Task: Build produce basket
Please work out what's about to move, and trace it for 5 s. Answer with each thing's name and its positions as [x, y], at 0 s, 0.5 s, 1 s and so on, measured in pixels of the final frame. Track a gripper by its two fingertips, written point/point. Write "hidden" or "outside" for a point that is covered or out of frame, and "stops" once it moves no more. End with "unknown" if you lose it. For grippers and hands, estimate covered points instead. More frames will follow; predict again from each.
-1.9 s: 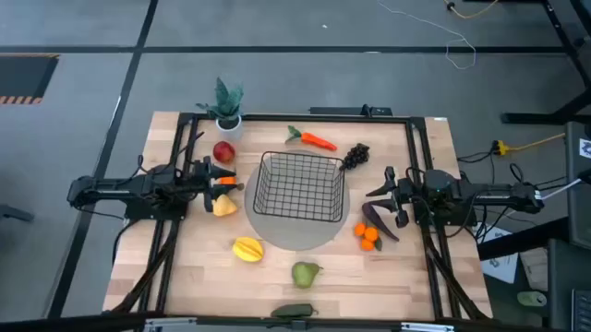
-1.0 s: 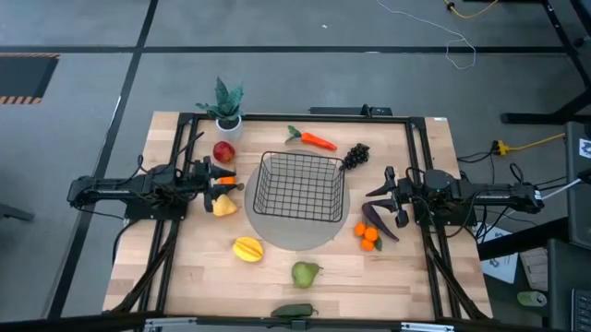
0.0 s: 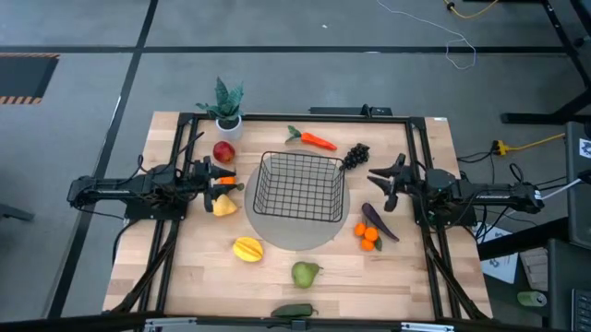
purple eggplant: [379, 221] [379, 221] [379, 221] [379, 221] [379, 221] [379, 221] [383, 204] [389, 178] hidden hidden hidden
robot's left gripper: [236, 174]/[237, 185] [235, 170]/[236, 181] [215, 147]/[213, 156] [221, 161]/[216, 171] [226, 160]/[225, 170] [223, 151]/[225, 161] stops
robot's right gripper: [367, 177]/[369, 171] [374, 166]/[375, 161] [401, 174]/[397, 167] [384, 169]/[385, 164] [382, 217]/[386, 215] [381, 222]/[385, 219] [376, 228]/[381, 224] [368, 206]/[373, 203] [382, 179]/[389, 179] [382, 179]/[388, 181] [387, 180]/[392, 182]

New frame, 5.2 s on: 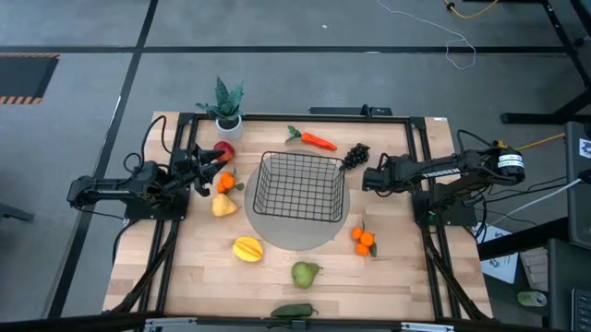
purple eggplant: hidden [385, 169] [385, 167] [369, 148] [333, 137] [303, 168] [284, 186] stops
robot's right gripper: [387, 180]/[393, 181] [384, 182]/[390, 182] [382, 181]/[383, 181] [379, 163]/[379, 163] [329, 163]/[329, 162] [324, 186]/[327, 177] [353, 168]/[360, 160] [370, 134]/[379, 130] [360, 126]/[366, 118] [363, 151]/[366, 140] [358, 162]/[359, 151]

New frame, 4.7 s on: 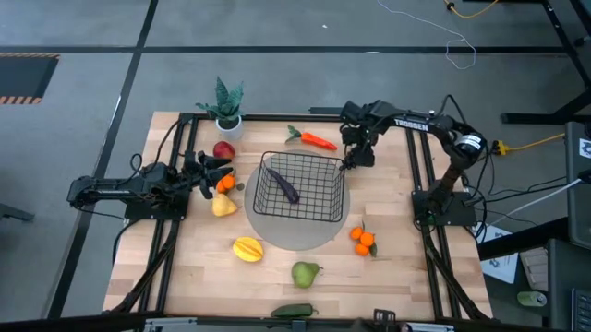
dark grape bunch: [356, 156] [361, 151] [367, 147] [328, 155] [310, 176] [298, 190] stops
orange carrot: [313, 139] [313, 139] [313, 139] [313, 139] [313, 139] [313, 139] [313, 139] [313, 139] [313, 138] [308, 131] [296, 111]
robot's right gripper: [362, 157]/[363, 146] [359, 163]/[360, 153] [367, 140]/[367, 140] [333, 138]/[333, 137] [323, 158]/[323, 147] [334, 107]/[342, 98] [321, 132]/[328, 127] [320, 146]/[325, 139] [320, 152]/[325, 145] [319, 142]/[320, 140] [305, 124]/[306, 122]

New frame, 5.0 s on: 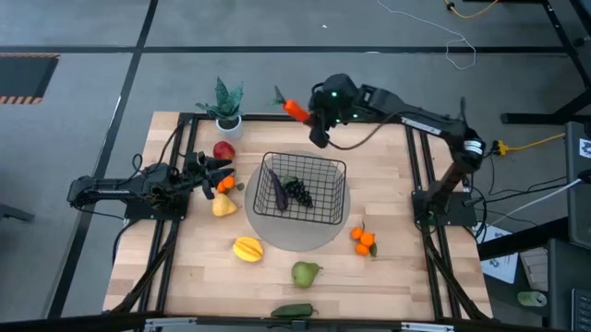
orange carrot: [296, 111] [299, 157] [301, 213] [303, 212] stops
robot's right gripper: [305, 124]/[306, 122] [314, 168]/[314, 162] [323, 176]/[324, 168] [331, 178]/[332, 170] [335, 166]/[336, 158] [350, 172]/[353, 164] [365, 224]/[370, 216] [370, 252]/[377, 246] [370, 249]/[377, 244] [371, 248]/[377, 244] [375, 249]/[375, 249]

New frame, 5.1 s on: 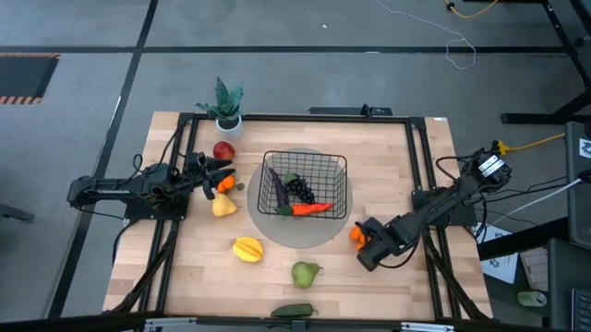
tangerine cluster: [362, 240] [344, 208] [327, 177] [321, 176] [322, 184] stops
robot's left gripper: [232, 162]/[234, 169] [232, 162]/[234, 169] [232, 162]/[234, 170] [232, 162]/[234, 170] [231, 166]/[230, 174] [228, 173]/[232, 183] [236, 178]/[238, 190] [241, 182]/[241, 194] [244, 182]/[244, 193] [244, 182]/[245, 193] [242, 182]/[242, 189]
robot's right gripper: [377, 250]/[377, 250] [383, 214]/[383, 214] [344, 171]/[344, 171] [328, 168]/[330, 162] [358, 169]/[362, 162] [368, 166]/[373, 160] [372, 171]/[378, 165] stops

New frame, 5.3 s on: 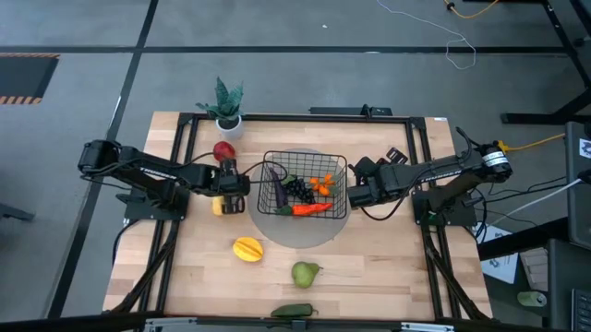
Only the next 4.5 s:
tangerine cluster: hidden hidden [273, 170] [291, 195] [297, 202] stops
robot's left gripper: [242, 185]/[242, 185] [238, 156]/[238, 156] [274, 153]/[274, 153] [280, 151]/[281, 157] [223, 145]/[227, 149] [221, 156]/[224, 161] [232, 167]/[235, 171] [231, 170]/[234, 174] [232, 164]/[234, 168] [234, 162]/[236, 169]

